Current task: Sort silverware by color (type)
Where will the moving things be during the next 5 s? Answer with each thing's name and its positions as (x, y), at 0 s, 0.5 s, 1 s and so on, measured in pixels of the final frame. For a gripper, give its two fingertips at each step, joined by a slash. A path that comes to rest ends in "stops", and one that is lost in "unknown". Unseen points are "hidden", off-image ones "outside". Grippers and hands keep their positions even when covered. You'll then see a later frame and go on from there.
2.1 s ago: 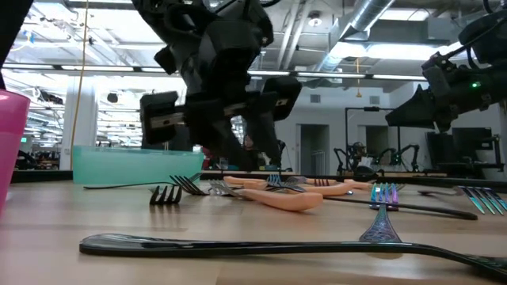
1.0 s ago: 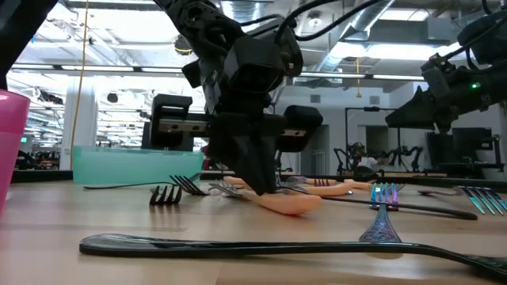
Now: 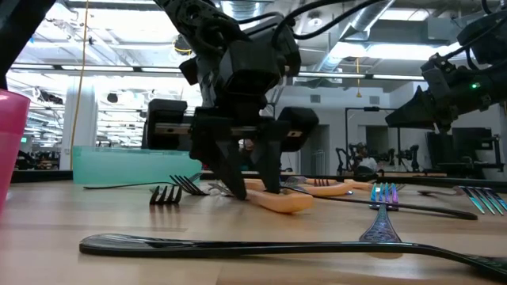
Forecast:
peach-handled fork: (270, 199) (268, 199) (267, 199) (278, 160) (293, 110) hidden hidden hidden (2, 34) hidden hidden
robot's left gripper: (270, 197)/(242, 199) (265, 205)/(237, 208) (253, 208)/(246, 209) (260, 197)/(254, 198) (272, 131)/(266, 131) (259, 28)/(254, 27) outside outside outside outside outside

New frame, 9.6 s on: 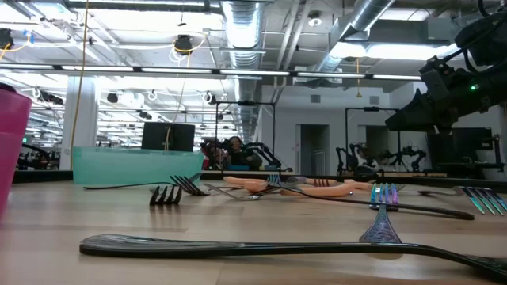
robot's left gripper: outside outside outside (15, 71)/outside (138, 67)/(138, 60) (154, 107)/(160, 106) (166, 138)/(173, 138) (193, 135)/(200, 133) (225, 106)/(232, 102) (242, 86)/(248, 81) (253, 88)/(258, 84)

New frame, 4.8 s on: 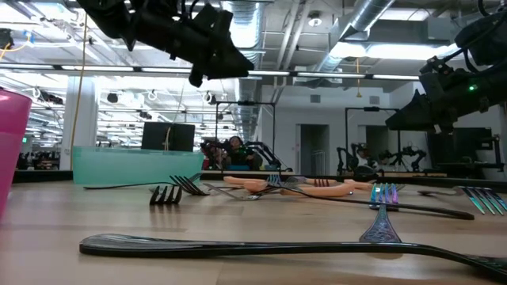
robot's left gripper: (248, 76)/(253, 71) (285, 104)/(289, 103) (320, 130)/(321, 132) (325, 167)/(325, 171) (325, 156)/(328, 158) (331, 162)/(337, 162) (314, 172)/(325, 167) (319, 171)/(329, 163) (320, 39)/(323, 25) (243, 28)/(248, 21) (228, 43)/(233, 38)
robot's right gripper: (387, 126)/(391, 130) (387, 126)/(392, 130) (387, 126)/(392, 130) (387, 126)/(392, 130) (387, 126)/(392, 130) (387, 126)/(392, 130) (387, 126)/(392, 130) (386, 125)/(391, 129) (367, 100)/(371, 105) (326, 136)/(333, 139) (308, 167)/(316, 168)

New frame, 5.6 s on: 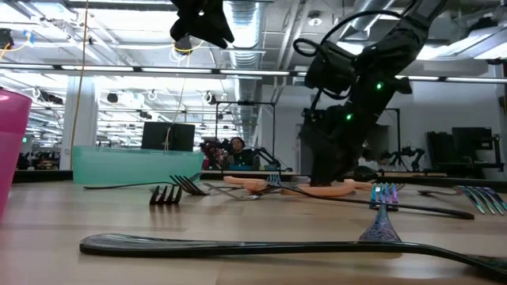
iridescent metal fork: (311, 183) (314, 169) (317, 155) (290, 94) (265, 44) (264, 38) (263, 36) (263, 33) stops
peach-handled fork: (250, 181) (237, 181) (224, 181) stops
robot's left gripper: (227, 48)/(232, 43) (225, 48)/(231, 44) (244, 57)/(249, 51) (242, 47)/(242, 36) (242, 47)/(243, 36) (251, 16)/(250, 6) (252, 12)/(252, 2) (252, 14)/(252, 4) (251, 3)/outside outside outside
robot's right gripper: (311, 187)/(318, 187) (316, 188)/(318, 187) (312, 157)/(313, 158) (276, 75)/(276, 75) (260, 37)/(260, 38) (257, 25)/(257, 25) (257, 22)/(257, 23) (257, 5)/(257, 5) (256, 15)/(256, 15) stops

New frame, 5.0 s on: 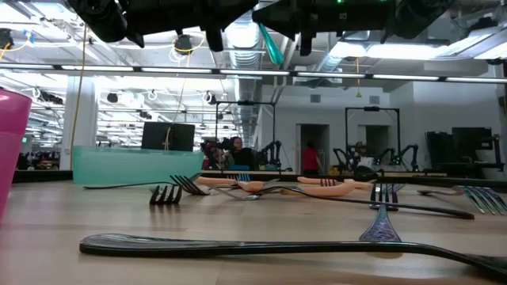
iridescent metal fork: (262, 30) (259, 41) (238, 61) (188, 94) (159, 122) (145, 144) (142, 155) (143, 159) (144, 165) (145, 172) (144, 173)
robot's left gripper: outside (259, 11)/(259, 11) (255, 41)/(255, 41) (210, 84)/(210, 84) (167, 114)/(167, 114) (157, 145)/(157, 145) (148, 164)/(148, 164) (153, 164)/(153, 164) (160, 169)/(160, 169) (160, 176)/(160, 176) (157, 181)/(157, 181)
robot's right gripper: (256, 16)/(256, 17) (254, 18)/(257, 29) (254, 35)/(260, 48) (256, 52)/(263, 65) (256, 53)/(263, 66) (257, 59)/(264, 71) stops

